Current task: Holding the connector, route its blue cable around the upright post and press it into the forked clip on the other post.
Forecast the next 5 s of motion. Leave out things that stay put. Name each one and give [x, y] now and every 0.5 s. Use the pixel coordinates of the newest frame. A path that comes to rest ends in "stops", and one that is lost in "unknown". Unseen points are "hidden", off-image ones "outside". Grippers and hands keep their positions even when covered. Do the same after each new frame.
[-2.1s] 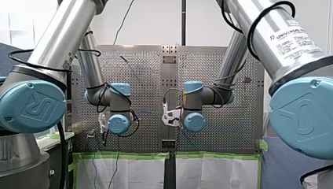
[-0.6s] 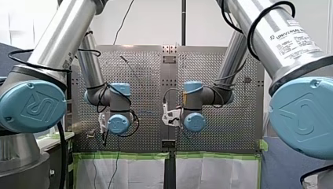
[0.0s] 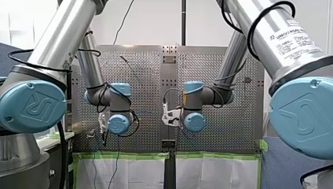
robot's left gripper: [131, 115] [131, 115] [131, 115] [131, 115] [131, 115] [131, 115] [131, 115] [131, 115] [127, 122] stops
robot's right gripper: [180, 112] [180, 112] [180, 112] [180, 112] [180, 112] [180, 112] [180, 112] [180, 112] [180, 112] [179, 117] [180, 122]

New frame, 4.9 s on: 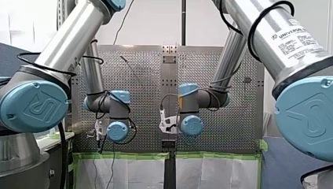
blue cable with connector: [125, 127] [126, 125] [127, 117] [126, 109] [118, 100] [112, 93] [107, 84] [106, 80] [107, 79] [107, 80] [105, 85]
robot's left gripper: [127, 123] [130, 121] [132, 106] [130, 89] [122, 78] [112, 63] [103, 42] [106, 42] [108, 45] [102, 46] [105, 58]
robot's right gripper: [180, 122] [179, 121] [176, 104] [176, 81] [172, 67] [165, 72] [162, 63] [161, 52] [161, 42] [160, 40] [159, 53]

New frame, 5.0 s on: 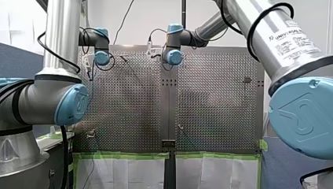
blue cable with connector: [105, 85] [107, 90] [108, 91] [110, 94] [114, 96] [116, 97] [119, 98] [123, 100] [127, 103] [130, 105] [131, 107]
robot's left gripper: [105, 58] [107, 69] [110, 69] [112, 70] [115, 74] stops
robot's right gripper: [159, 53] [158, 66] [161, 76] [163, 84] [169, 92] [179, 99] [191, 106] [202, 127] [212, 147] [217, 162] [216, 164]

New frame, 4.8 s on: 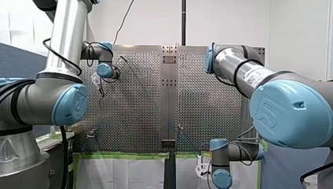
robot's left gripper: [115, 74] [114, 74] [114, 75] [113, 75] [113, 77] [110, 73] [108, 76] [106, 87] [101, 97] [98, 102] [93, 107]
robot's right gripper: [217, 167] [214, 155] [210, 137] [209, 127] [210, 128] [210, 129] [210, 129] [209, 129] stops

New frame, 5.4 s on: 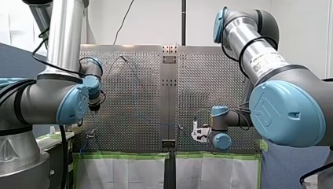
robot's left gripper: [95, 108] [93, 103] [93, 100] [92, 83] [94, 65] [97, 52] [102, 41] [110, 47] [117, 48] [116, 49] [111, 52]

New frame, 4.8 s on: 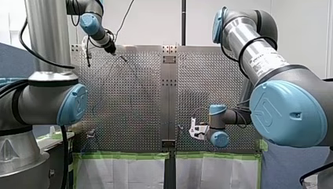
blue cable with connector: [126, 106] [126, 106] [126, 106] [126, 106] [126, 106] [126, 106] [126, 106] [126, 106] [127, 102] [129, 96] [130, 92]
robot's left gripper: [113, 51] [109, 53] [108, 52] [105, 55] [111, 62] [113, 62] [114, 66] [113, 63] [111, 57] [112, 40] [112, 37]

